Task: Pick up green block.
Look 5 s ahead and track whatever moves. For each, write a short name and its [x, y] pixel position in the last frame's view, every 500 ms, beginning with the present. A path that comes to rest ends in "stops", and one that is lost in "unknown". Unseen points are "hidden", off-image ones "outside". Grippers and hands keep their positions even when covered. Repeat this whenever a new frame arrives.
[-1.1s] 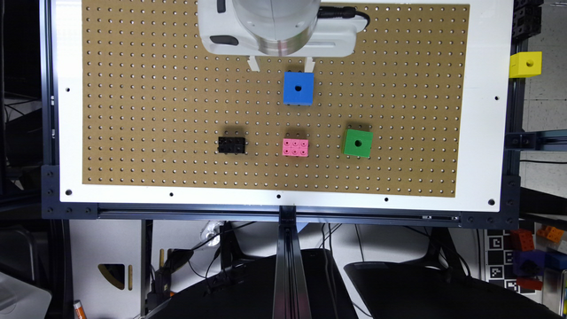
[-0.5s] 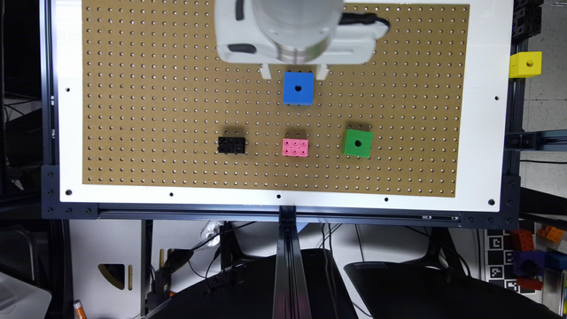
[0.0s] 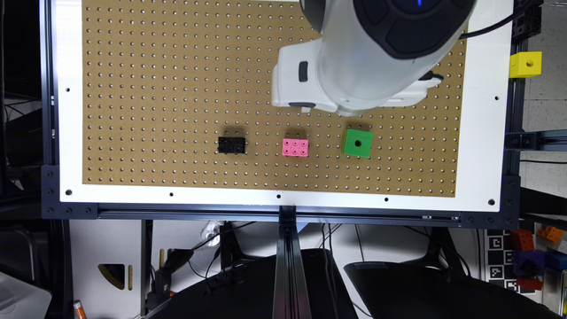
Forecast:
gripper: [332, 107] [346, 112] [377, 133] [376, 134] [369, 135] [365, 137] [361, 137] [361, 147] [359, 146] [363, 145] [367, 145]

